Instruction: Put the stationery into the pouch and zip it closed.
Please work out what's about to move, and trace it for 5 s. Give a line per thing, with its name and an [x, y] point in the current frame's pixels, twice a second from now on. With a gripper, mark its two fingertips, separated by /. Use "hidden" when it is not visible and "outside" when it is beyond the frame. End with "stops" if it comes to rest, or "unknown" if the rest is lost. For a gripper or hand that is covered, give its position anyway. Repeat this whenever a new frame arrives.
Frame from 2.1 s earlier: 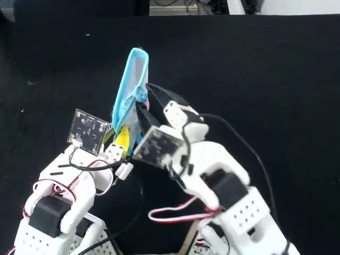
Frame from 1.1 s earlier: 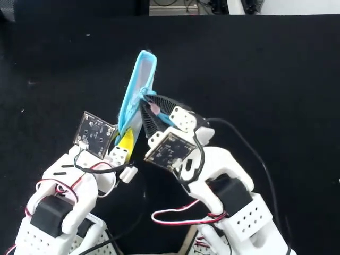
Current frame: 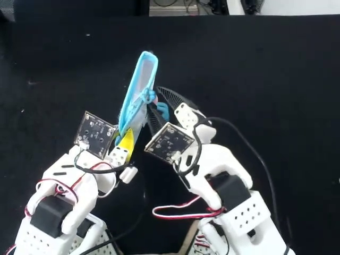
translucent pouch with blue trim: [137, 100] [138, 100] [139, 101] [140, 102] [143, 103] [145, 103] [145, 103] [145, 103] [145, 103] [139, 104] [114, 104]
left gripper: [126, 126]/[131, 127] [127, 127]/[131, 128] [127, 129]/[131, 130] [127, 131]/[131, 132] [129, 132]/[133, 133] [129, 132]/[133, 133] [129, 131]/[133, 133] [129, 131]/[133, 132] [128, 131]/[133, 132] [124, 128]/[129, 129] [108, 106]/[112, 107]
right gripper: [147, 104]/[157, 87] [150, 104]/[160, 87] [149, 108]/[158, 94] [150, 108]/[155, 99] [158, 100]/[162, 89] [163, 90]/[168, 81] [166, 78]/[170, 71] [169, 66]/[173, 61] [172, 58]/[177, 55] [176, 68]/[191, 64] [189, 87]/[201, 84]

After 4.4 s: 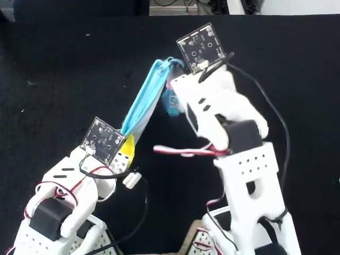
translucent pouch with blue trim: [144, 104] [119, 104] [93, 105] [81, 104] [123, 99] [126, 107] [138, 135] stops
left gripper: [127, 132]/[132, 133] [111, 111]/[116, 112] [94, 90]/[99, 90] [93, 73]/[97, 73] [150, 76]/[155, 78] [147, 73]/[162, 75] [126, 73]/[148, 76] [73, 114]/[88, 116] [78, 150]/[82, 151] [71, 157]/[76, 158] [68, 161]/[72, 161]
right gripper: [174, 64]/[189, 59] [186, 83]/[199, 80] [198, 103]/[209, 100] [208, 118]/[217, 116] [208, 118]/[217, 116] [208, 118]/[217, 116] [208, 118]/[217, 116] [208, 118]/[217, 116] [199, 135]/[207, 132] [203, 154]/[210, 151] [204, 164]/[210, 161]

